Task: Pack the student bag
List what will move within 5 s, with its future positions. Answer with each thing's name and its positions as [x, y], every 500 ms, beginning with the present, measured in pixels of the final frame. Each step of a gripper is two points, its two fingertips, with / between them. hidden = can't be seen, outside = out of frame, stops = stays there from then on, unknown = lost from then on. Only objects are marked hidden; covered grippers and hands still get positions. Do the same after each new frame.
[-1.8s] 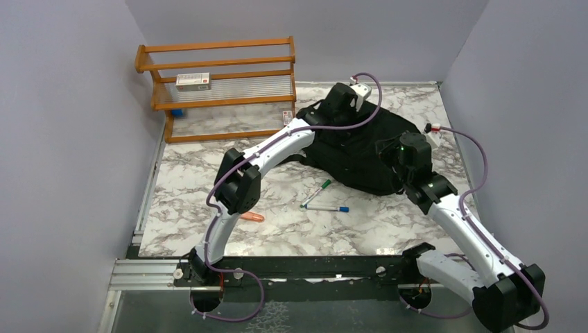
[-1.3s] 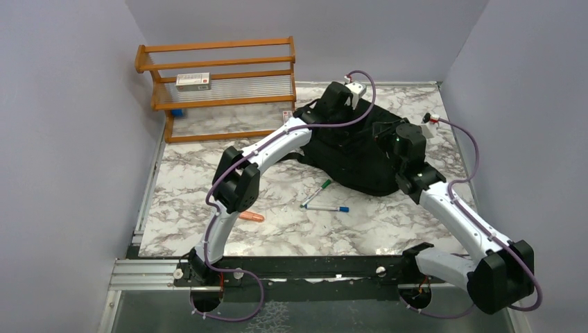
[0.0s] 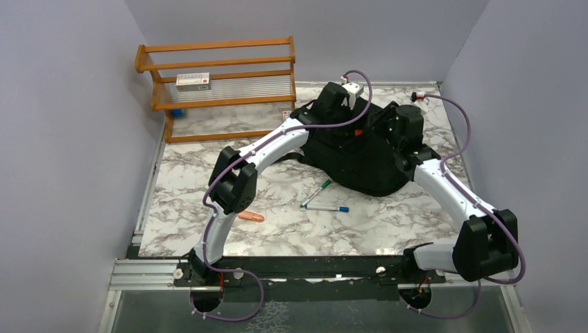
orange highlighter: [251, 216] [251, 216] [251, 216] [251, 216] [251, 216] [251, 216] [251, 216] [267, 209] [288, 200] [313, 186] [364, 139]
left gripper: [345, 121]/[348, 119] [345, 121]/[348, 120] [341, 118]/[345, 116] [338, 115]/[341, 113] [335, 111]/[339, 109] [334, 110]/[338, 108] stops
right gripper: [367, 120]/[371, 130] [362, 121]/[368, 132] [334, 157]/[342, 168] [306, 194]/[316, 204] [277, 216]/[290, 226] [257, 211]/[271, 221] [249, 216]/[262, 226] [264, 211]/[275, 220] [285, 203]/[293, 210] [310, 189]/[316, 195] [361, 139]/[363, 147]

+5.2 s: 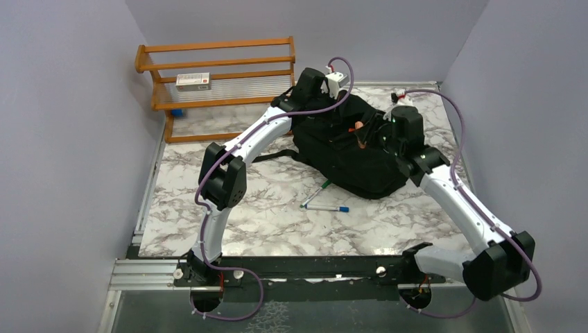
orange highlighter: [360, 134] [355, 132] [351, 131] [350, 131] [349, 131] [346, 129] [343, 128] [341, 127] stops
right gripper: [359, 132]/[362, 140] [354, 129]/[358, 135] [351, 127]/[355, 133] [350, 127]/[354, 133] [349, 126]/[354, 132] [350, 149]/[358, 158] [351, 172]/[361, 184] [318, 195]/[331, 205] [266, 213]/[280, 219] [244, 203]/[257, 210] [234, 203]/[244, 210]

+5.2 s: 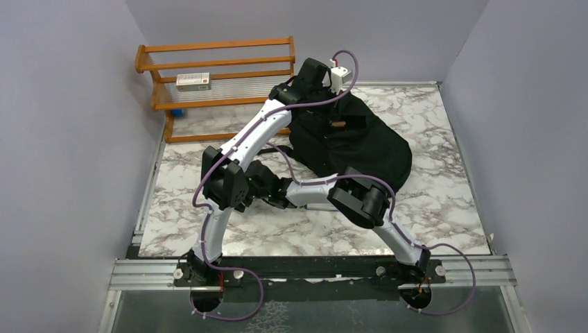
thin white pen: hidden hidden [262, 213] [296, 202] [326, 176] [345, 155] [359, 134] [355, 130] [354, 129] hidden hidden
left gripper: [332, 100]/[335, 98] [332, 100]/[335, 98] [332, 100]/[336, 98] [333, 100]/[336, 98] [333, 103]/[337, 101] [334, 109]/[337, 107] [334, 114]/[338, 112] [332, 110]/[335, 108] stops
right gripper: [231, 205]/[241, 212] [242, 207]/[248, 212] [266, 215]/[270, 219] [300, 209]/[304, 213] [329, 187]/[332, 191] [348, 164]/[351, 169] [362, 142]/[365, 147] [359, 137]/[361, 142] [357, 135]/[360, 140] [350, 126]/[354, 131] [348, 121]/[353, 128]

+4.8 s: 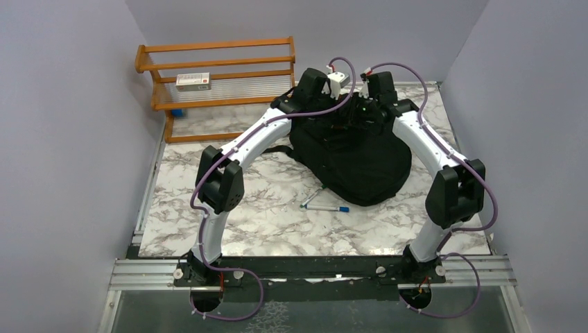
white marker with blue cap: [326, 209] [326, 209] [326, 209] [326, 209] [326, 209] [326, 209] [322, 210] [311, 214] [301, 217] [295, 221] [295, 224]
right gripper: [345, 119]/[349, 124] [352, 125]/[358, 133] [336, 159]/[344, 170] [314, 200]/[323, 213] [305, 205]/[321, 221] [307, 203]/[324, 218] [306, 207]/[321, 217] [298, 210]/[312, 218] [290, 214]/[302, 219] [286, 216]/[299, 224] [285, 219]/[304, 231]

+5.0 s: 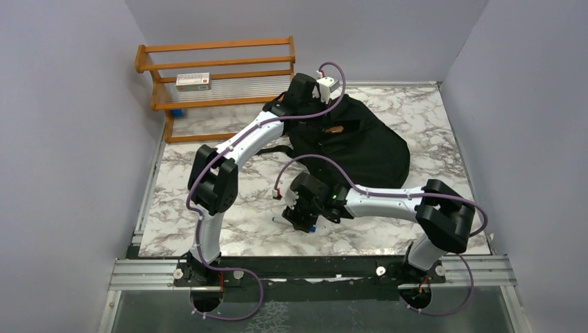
white marker with blue cap: [295, 224] [295, 222] [297, 219] [309, 215] [336, 188] [348, 157] [345, 150] [343, 143] [340, 135] [338, 130] [330, 131]
right gripper: [285, 219]/[304, 231] [292, 220]/[304, 229] [300, 220]/[306, 226] [314, 220]/[319, 225] [336, 194]/[339, 199] [346, 163]/[347, 168] [343, 154]/[346, 159] [341, 145]/[344, 150] [338, 137]/[341, 141] [337, 129]/[341, 135] [342, 123]/[348, 134]

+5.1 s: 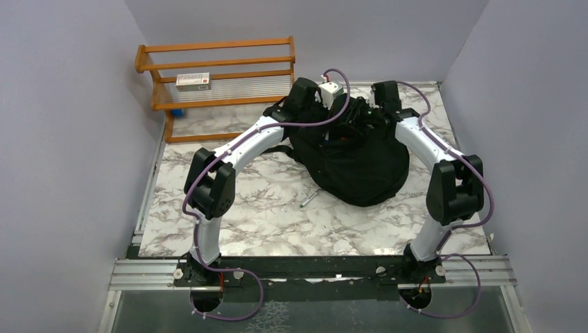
white marker with green cap: [316, 193] [316, 193] [316, 193] [316, 193] [316, 193] hidden hidden hidden hidden hidden [326, 169]
left gripper: [323, 117]/[327, 115] [324, 118]/[327, 116] [325, 122]/[329, 120] [328, 126]/[332, 124] stops
right gripper: [343, 122]/[350, 133] [347, 136]/[357, 146] [331, 187]/[343, 196] [322, 197]/[332, 209] [307, 210]/[313, 224] [292, 203]/[305, 214] [297, 200]/[308, 210] [302, 204]/[307, 210] [306, 210]/[309, 215] [315, 197]/[318, 203] [324, 185]/[326, 190]

